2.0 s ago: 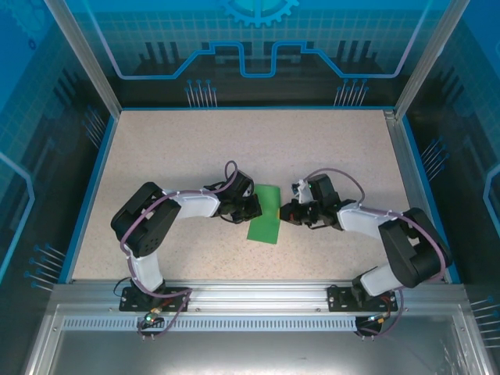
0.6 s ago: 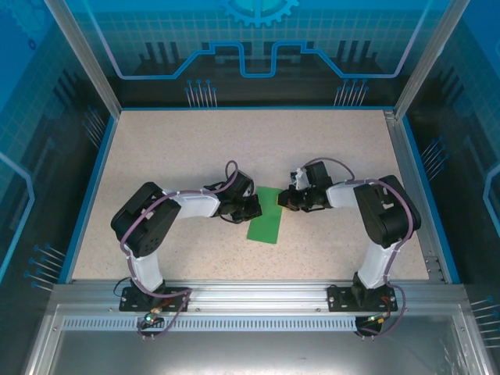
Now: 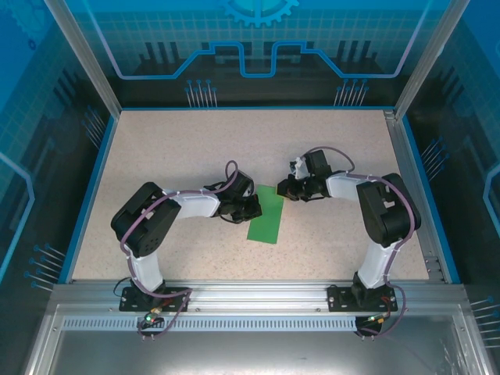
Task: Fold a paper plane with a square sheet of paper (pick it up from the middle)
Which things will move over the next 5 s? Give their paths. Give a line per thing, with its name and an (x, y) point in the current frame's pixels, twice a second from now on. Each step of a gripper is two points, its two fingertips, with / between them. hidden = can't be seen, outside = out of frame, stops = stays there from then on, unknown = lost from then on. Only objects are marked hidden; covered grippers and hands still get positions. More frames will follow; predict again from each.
robot's left gripper: (258, 215)/(259, 215) (259, 215)/(259, 215) (259, 215)/(259, 215) (259, 215)/(259, 215) (259, 215)/(259, 215) (259, 215)/(259, 215) (259, 215)/(259, 215) (259, 215)/(259, 215) (258, 216)/(259, 216) (242, 212)/(245, 211) (235, 218)/(239, 216)
robot's right gripper: (276, 193)/(277, 194) (277, 197)/(278, 197) (277, 190)/(278, 190) (278, 190)/(279, 191) (282, 191)/(283, 192) (283, 185)/(284, 186) (279, 225)/(279, 225) (273, 242)/(274, 243) (282, 228)/(288, 230) (275, 218)/(279, 220) (265, 216)/(269, 218)

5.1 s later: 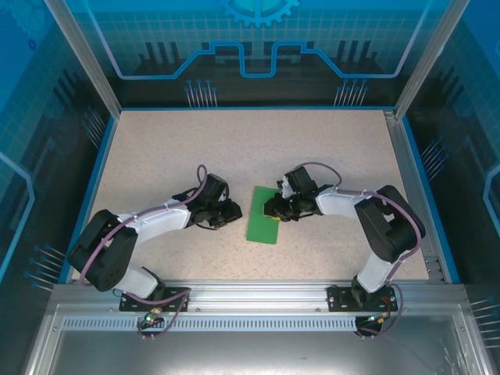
green folded paper: (264, 215) (265, 214) (265, 214) (265, 213) (265, 213) (262, 203) (256, 182) (253, 196) (252, 207) stops
robot's left gripper: (234, 218)/(239, 216) (238, 220)/(249, 215) (247, 221)/(257, 216) (255, 219)/(261, 215) (262, 216)/(265, 213) (263, 197)/(263, 197) (253, 183)/(254, 183) (253, 203)/(254, 203) (249, 208)/(255, 207) stops
robot's right gripper: (264, 213)/(269, 215) (280, 219)/(287, 222) (277, 219)/(284, 222) (277, 218)/(284, 221) (278, 217)/(285, 220) (292, 204)/(304, 209) (300, 202)/(317, 209) (285, 193)/(301, 198) (270, 214)/(285, 215) (252, 237)/(269, 227) (238, 238)/(255, 226)

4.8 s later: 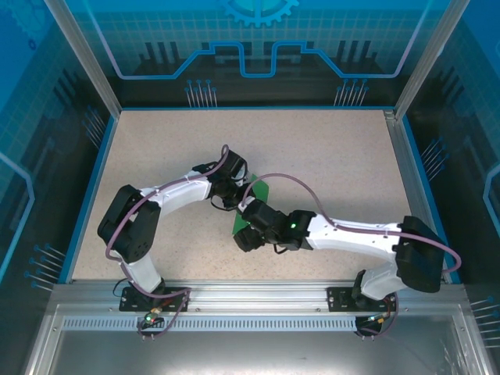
robot's left gripper: (252, 207)/(254, 206) (252, 207)/(254, 207) (252, 207)/(255, 206) (252, 207)/(254, 206) (254, 205)/(255, 205) (253, 206)/(256, 205) (239, 202)/(251, 197) (234, 219)/(237, 218) (239, 226)/(242, 225) (240, 230)/(242, 229) (240, 230)/(241, 229)
robot's right gripper: (240, 236)/(257, 224) (241, 232)/(252, 224) (248, 226)/(250, 225) (259, 224)/(261, 224) (243, 238)/(258, 228) (250, 228)/(252, 227) (257, 220)/(257, 220) (259, 222)/(259, 222) (261, 222)/(261, 221) stops

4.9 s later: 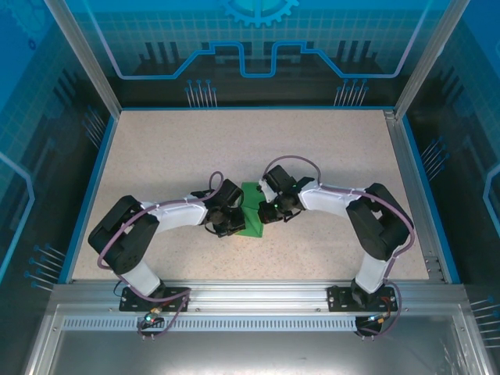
robot's left gripper: (240, 230)/(241, 229) (240, 230)/(242, 229) (241, 230)/(242, 229) (241, 230)/(242, 229) (241, 230)/(242, 229) (241, 230)/(243, 229) (241, 230)/(243, 229) (241, 230)/(244, 228) (246, 212)/(248, 210) (253, 209)/(254, 208) (252, 216)/(253, 214)

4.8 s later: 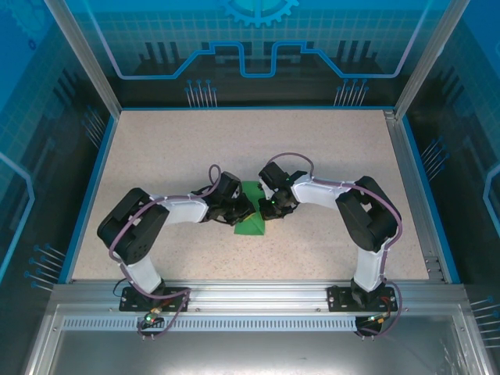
robot's right gripper: (265, 217)/(266, 217) (266, 212)/(273, 211) (257, 217)/(258, 217) (254, 224)/(254, 224) (256, 229)/(257, 229) (258, 231)/(259, 231) (262, 235)/(263, 235) (268, 240)/(269, 240) (264, 225)/(265, 226) (261, 230)/(262, 230) (262, 230)/(263, 231)

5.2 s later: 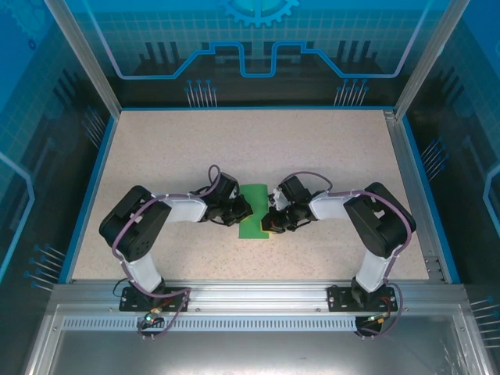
robot's left gripper: (249, 215)/(251, 214) (240, 208)/(242, 207) (240, 200)/(242, 198) (251, 217)/(252, 216) (249, 217)/(250, 217) (243, 214)/(245, 213) (234, 205)/(237, 204) (246, 214)/(248, 213) stops
robot's right gripper: (262, 231)/(263, 231) (262, 231)/(263, 231) (262, 230)/(263, 231) (262, 231)/(263, 231) (262, 231)/(263, 231) (263, 231)/(263, 231) (262, 231)/(263, 231) (263, 231)/(263, 231) (252, 221)/(253, 222) (251, 226)/(253, 227) (261, 235)/(263, 236)

